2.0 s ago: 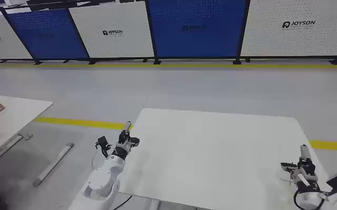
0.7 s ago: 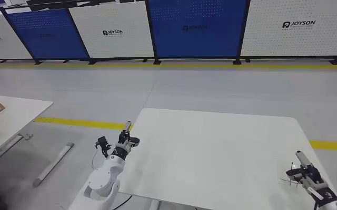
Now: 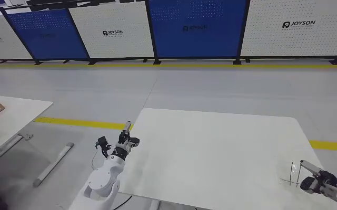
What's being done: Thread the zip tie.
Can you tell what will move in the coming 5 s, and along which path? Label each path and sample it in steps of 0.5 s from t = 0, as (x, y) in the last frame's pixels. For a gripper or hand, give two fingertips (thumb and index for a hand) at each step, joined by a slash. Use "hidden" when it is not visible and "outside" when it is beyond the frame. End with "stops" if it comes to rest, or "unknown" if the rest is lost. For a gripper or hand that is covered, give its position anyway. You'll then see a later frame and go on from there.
robot's right gripper: (302, 161)/(301, 182) (301, 160)/(301, 182) (289, 165)/(299, 179) (282, 167)/(298, 176) (282, 167)/(298, 176) (280, 170)/(296, 175) (291, 178)/(308, 179) (302, 175)/(322, 184) (300, 170)/(324, 188) (295, 171)/(323, 191) (296, 170)/(325, 191)

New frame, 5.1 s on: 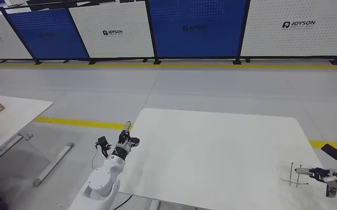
black zip tie: (294, 182) (294, 182) (294, 182) (294, 182) (295, 182) (295, 182) (296, 181) (296, 178) (295, 170) (293, 163) (281, 164)
robot's right gripper: (296, 169)/(326, 191) (298, 176)/(316, 189) (302, 180)/(311, 186) (302, 180)/(311, 186) (301, 180)/(311, 186) (305, 182)/(306, 183) (307, 182)/(307, 182) (308, 176)/(308, 177) (308, 178)/(308, 178) (306, 163)/(307, 163) (297, 165)/(297, 165)

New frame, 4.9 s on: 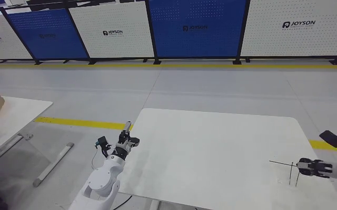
black zip tie: (284, 164) (270, 164) (255, 167) (239, 162) (232, 157) (230, 147) (230, 143) (227, 135) (217, 143) (219, 141) (220, 139)
human hand: outside (2, 83)/(6, 81) (8, 94)/(14, 94) (7, 93)/(14, 94) (4, 91)/(11, 91) outside outside outside outside outside outside
robot's right gripper: (297, 165)/(297, 165) (281, 164)/(282, 164) (263, 167)/(263, 167) (252, 163)/(252, 163) (241, 156)/(241, 156) (241, 148)/(241, 148) (240, 143)/(240, 142) (238, 136)/(238, 136) (227, 142)/(227, 142) (228, 139)/(228, 139) (229, 138)/(230, 137)

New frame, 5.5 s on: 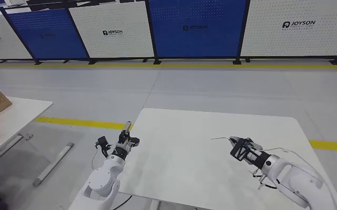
black zip tie: (221, 138) (219, 140) (218, 143) (216, 149) (214, 147) (212, 146) (210, 144) (205, 140) (195, 144) (193, 144) (192, 140)
robot's left gripper: (135, 137)/(129, 119) (135, 137)/(129, 119) (135, 137)/(129, 119) (135, 137)/(129, 119) (135, 137)/(129, 119) (135, 137)/(129, 119) (160, 154)/(159, 131) (166, 157)/(159, 132) (173, 160)/(165, 133) stops
robot's right gripper: (229, 138)/(230, 137) (227, 139)/(227, 139) (226, 142)/(226, 141) (229, 145)/(229, 144) (225, 149)/(225, 148) (221, 144)/(221, 144) (221, 144)/(221, 144) (215, 139)/(215, 138) (202, 143)/(202, 142) (200, 141)/(200, 141) (198, 137)/(198, 137)

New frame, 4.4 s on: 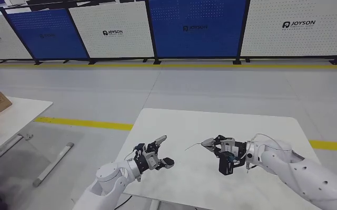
black zip tie: (193, 145) (192, 140) (191, 139) (188, 140) (187, 140) (187, 140) stops
robot's left gripper: (173, 160)/(165, 133) (173, 160)/(165, 133) (188, 162)/(180, 133) (189, 156)/(179, 127) (190, 155)/(181, 127) (192, 152)/(183, 126) (190, 138)/(189, 135) (189, 137)/(189, 137) (190, 138)/(190, 137) (187, 137)/(187, 137) (189, 140)/(189, 140)
robot's right gripper: (201, 142)/(201, 142) (198, 137)/(198, 137) (198, 137)/(198, 137) (194, 139)/(194, 139) (194, 138)/(194, 137) (194, 138)/(194, 137) (194, 138)/(194, 137) (194, 138)/(194, 137) (196, 138)/(196, 137) (204, 150)/(211, 122) (203, 153)/(216, 122)

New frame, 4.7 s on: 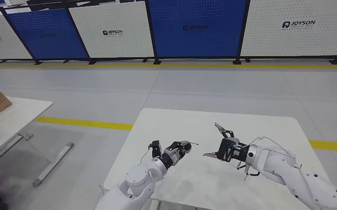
black zip tie: (187, 142) (184, 142) (181, 141) (181, 141) (181, 142) (183, 143) (186, 144) (187, 145) (189, 146) stops
robot's left gripper: (189, 139)/(189, 139) (189, 140)/(189, 139) (182, 138)/(182, 138) (182, 139)/(182, 139) (182, 138)/(182, 138) (185, 141)/(185, 141) (187, 142)/(187, 141) (188, 142)/(188, 142) (190, 143)/(190, 143) (191, 144)/(191, 144) (193, 145)/(193, 145)
robot's right gripper: (204, 154)/(215, 122) (203, 154)/(216, 122) (198, 149)/(213, 128) (198, 146)/(212, 131) (206, 141)/(213, 142) (211, 142)/(214, 149) (206, 148)/(210, 155) (204, 146)/(207, 154) (202, 146)/(206, 155) (202, 145)/(204, 155) (198, 150)/(198, 151)

